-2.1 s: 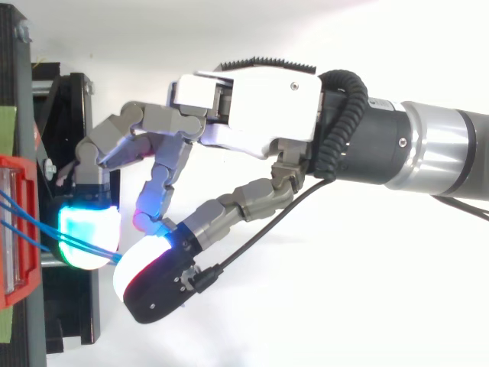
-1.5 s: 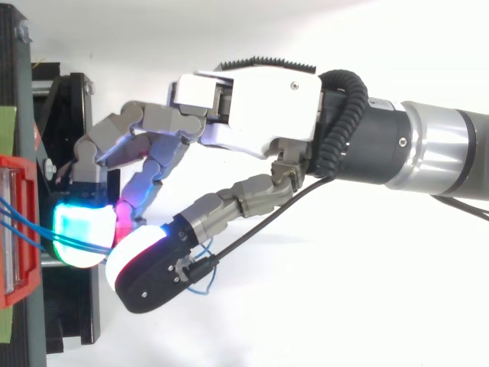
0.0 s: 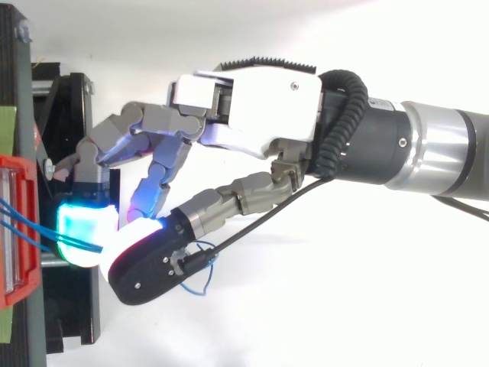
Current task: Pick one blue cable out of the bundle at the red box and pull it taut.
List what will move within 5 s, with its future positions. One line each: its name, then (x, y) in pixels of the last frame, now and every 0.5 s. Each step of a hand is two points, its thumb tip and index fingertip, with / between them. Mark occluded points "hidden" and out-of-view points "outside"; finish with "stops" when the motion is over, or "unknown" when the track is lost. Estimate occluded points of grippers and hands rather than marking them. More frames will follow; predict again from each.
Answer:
blue cable: (78, 262) (78, 265) (78, 268) (78, 271) (79, 271) (79, 267) (79, 270) (79, 271) (79, 273) (78, 276) (78, 277)
robot hand: (111, 285)/(84, 265) (109, 281)/(83, 266) (107, 277)/(82, 267) (105, 272)/(81, 268) (105, 271)/(84, 268) (103, 267)/(89, 266) (113, 282)/(90, 268) (106, 275)/(91, 270) (108, 276)/(92, 272) (109, 277)/(93, 274) (117, 290)/(94, 276)

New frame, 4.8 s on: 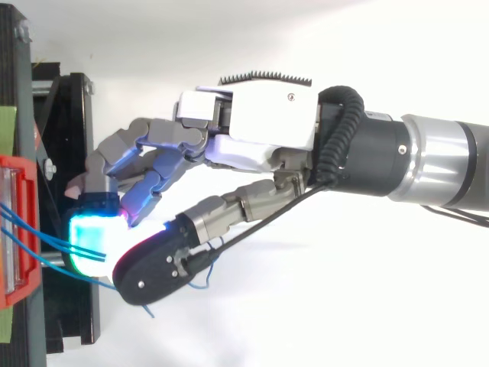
blue cable: (104, 255) (108, 257) (109, 257) (109, 259) (106, 257) (105, 258) (106, 262) stops
blue cable: (104, 260) (106, 261) (107, 261) (107, 263) (105, 262) (104, 263) (105, 267) stops
robot hand: (114, 285)/(93, 275) (122, 298)/(95, 277) (121, 299)/(96, 277) (132, 310)/(94, 277) (119, 294)/(94, 277) (111, 288)/(95, 279) (116, 295)/(95, 282) (119, 297)/(96, 286) (120, 303)/(100, 287) (124, 316)/(105, 287) (129, 322)/(104, 288)

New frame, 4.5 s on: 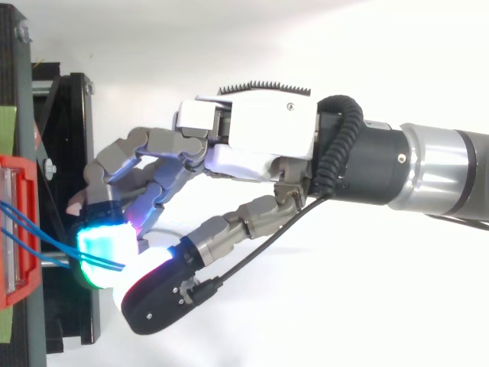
blue cable: (107, 262) (107, 265) (107, 268) (107, 271) (107, 271) (107, 270) (106, 272) (105, 277) (105, 281) (105, 282) (107, 277)
blue cable: (105, 267) (105, 269) (104, 271) (104, 274) (104, 274) (104, 274) (102, 275) (101, 279) (101, 283) (101, 284) (104, 281)
robot hand: (124, 316)/(105, 287) (129, 322)/(104, 288) (135, 327)/(102, 290) (141, 333)/(101, 291) (131, 326)/(103, 293) (122, 318)/(105, 294) (122, 320)/(105, 297) (126, 325)/(102, 299) (131, 332)/(98, 300) (137, 337)/(96, 300) (125, 320)/(100, 299)

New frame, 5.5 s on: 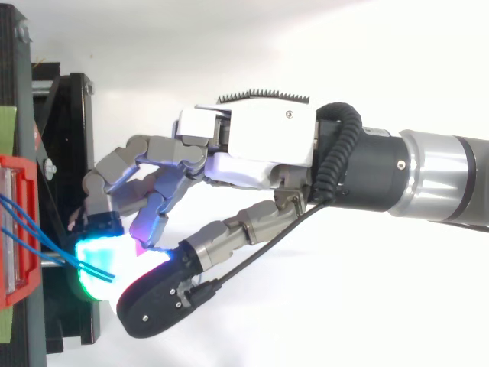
blue cable: (107, 274) (107, 274) (107, 276) (106, 282) (105, 281) (105, 281) (105, 290) (104, 299) stops
blue cable: (104, 278) (104, 278) (104, 280) (103, 286) (103, 286) (103, 286) (100, 296) (96, 304) (96, 304) (92, 307) (92, 309)
robot hand: (118, 317)/(105, 299) (120, 321)/(105, 300) (120, 323)/(105, 301) (133, 338)/(101, 302) (127, 323)/(102, 303) (119, 311)/(104, 304) (120, 311)/(99, 305) (131, 314)/(90, 307) (134, 347)/(90, 306) (130, 340)/(92, 306) (128, 331)/(92, 306)

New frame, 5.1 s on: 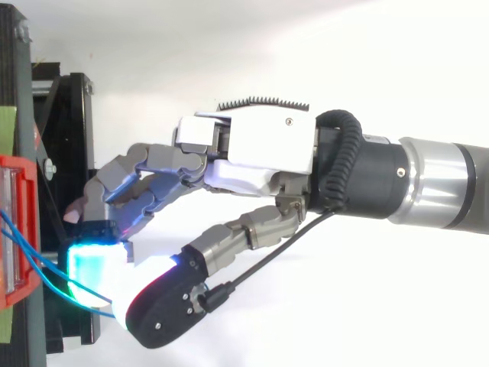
blue cable: (92, 310) (92, 310) (93, 309) (93, 309) (91, 305) (87, 300) (84, 300) (83, 304) (81, 307) stops
robot hand: (128, 329)/(92, 307) (147, 345)/(92, 307) (158, 365)/(100, 307) (155, 365)/(100, 307) (149, 359)/(103, 306) (139, 348)/(107, 306) (133, 342)/(107, 306) (130, 340)/(104, 306) (127, 338)/(102, 307) stops

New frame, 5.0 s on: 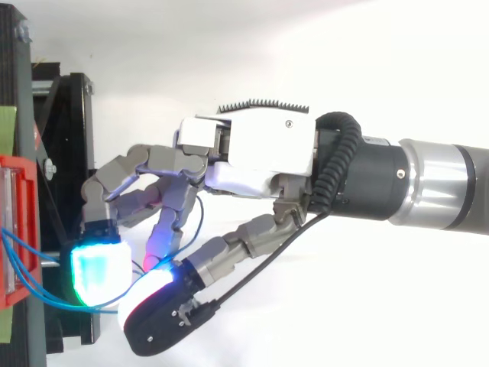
blue cable: (113, 300) (116, 297) (115, 292) (112, 271) (113, 270) (116, 272) (117, 273) (121, 272) (138, 259) (154, 248) (158, 245)
blue cable: (81, 308) (81, 308) (82, 302) (84, 275) (84, 274) (84, 275) (85, 275) (86, 273) (86, 264) (86, 260) (87, 265)
blue cable: (76, 266) (76, 266) (76, 269) (76, 281) (76, 282) (76, 283) (77, 284) (78, 283) (79, 271) (78, 266) (81, 258)
robot hand: (126, 336)/(101, 306) (126, 335)/(101, 306) (123, 328)/(102, 307) (108, 294)/(105, 310) (111, 296)/(105, 311) (109, 308)/(105, 313) (109, 317)/(108, 313) (115, 318)/(117, 309) (145, 301)/(150, 289) (173, 286)/(181, 271) (180, 283)/(187, 268)

